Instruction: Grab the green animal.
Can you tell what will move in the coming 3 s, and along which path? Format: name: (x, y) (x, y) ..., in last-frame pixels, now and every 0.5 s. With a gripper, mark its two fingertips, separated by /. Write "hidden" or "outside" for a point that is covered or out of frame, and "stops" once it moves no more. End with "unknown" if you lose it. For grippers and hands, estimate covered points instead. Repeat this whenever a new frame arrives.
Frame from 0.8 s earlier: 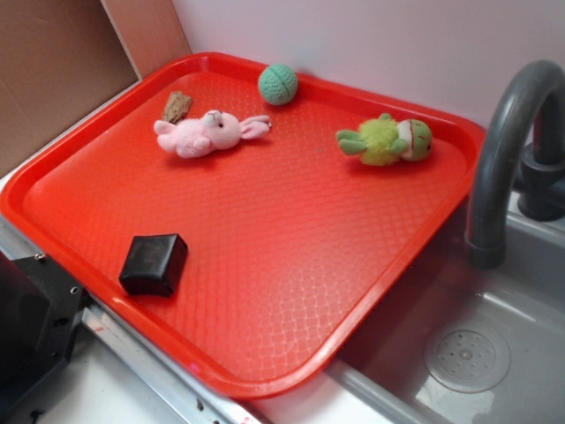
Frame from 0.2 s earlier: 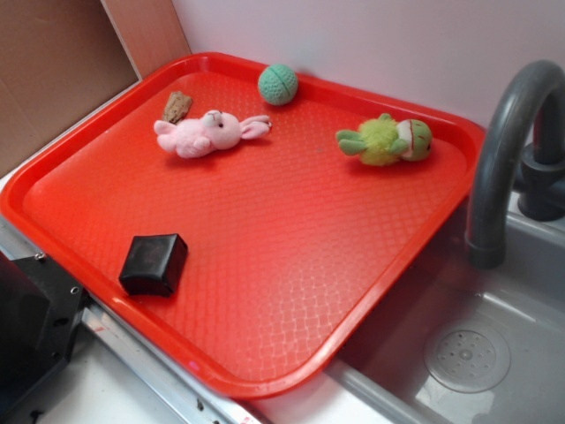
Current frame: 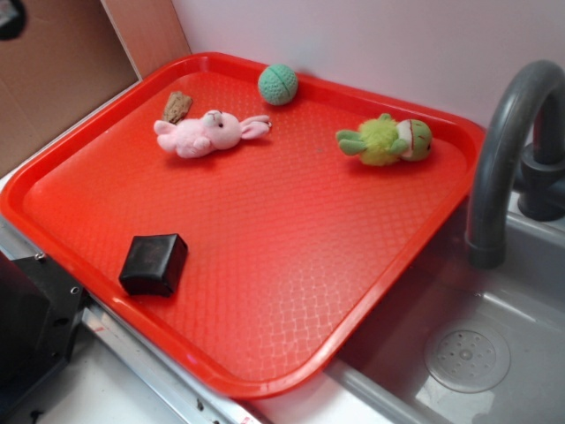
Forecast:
green plush frog: (387, 140) (387, 140) (387, 140) (388, 140) (389, 140) (362, 144) (346, 147)
robot's right gripper: outside/(12, 26) (128, 35)/(164, 60) (284, 65)/(305, 103) (364, 107)/(382, 149) (386, 149)/(395, 189) (393, 155)/(401, 182) (282, 127)/(301, 145)

